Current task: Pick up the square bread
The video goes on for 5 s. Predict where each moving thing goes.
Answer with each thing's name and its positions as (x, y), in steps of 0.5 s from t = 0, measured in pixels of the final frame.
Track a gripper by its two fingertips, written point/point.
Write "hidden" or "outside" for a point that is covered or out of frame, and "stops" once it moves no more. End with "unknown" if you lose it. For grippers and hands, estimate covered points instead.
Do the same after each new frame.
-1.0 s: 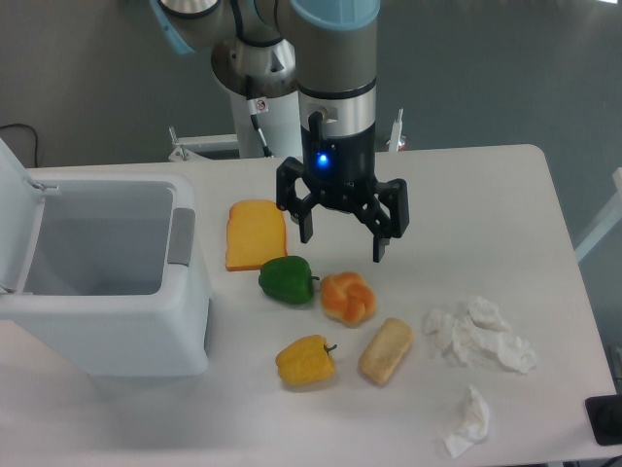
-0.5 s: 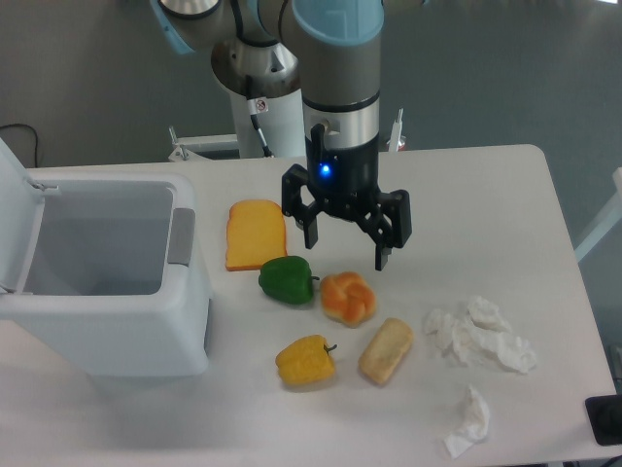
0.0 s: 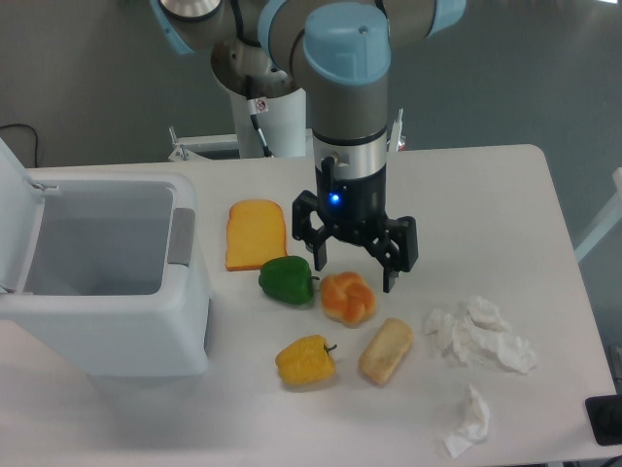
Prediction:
gripper: (383, 287)/(320, 267) (405, 305)/(346, 280) (418, 330)/(360, 303) (444, 324)/(389, 301) (433, 334)/(381, 310) (418, 347)/(369, 320) (412, 355)/(367, 323) (407, 361)/(364, 328) (407, 365)/(364, 332) (406, 364)/(363, 332) (397, 363)/(361, 335)

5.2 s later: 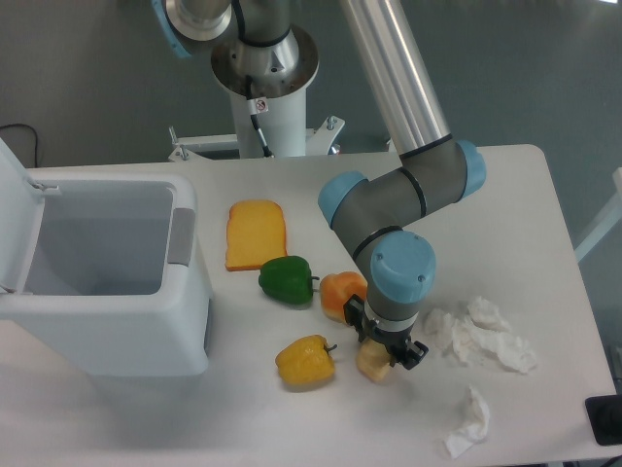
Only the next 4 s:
pale rectangular bread loaf: (381, 351) (380, 351) (380, 351) (384, 351) (390, 338) (391, 302) (389, 268) (389, 256) (390, 256)
gripper: (394, 361)/(364, 338) (394, 360)/(364, 337) (392, 360)/(368, 341) (392, 360)/(369, 342) (412, 356)/(387, 338) (402, 312)/(379, 290) (402, 266)/(383, 245) (400, 261)/(381, 240) (402, 263)/(381, 239)

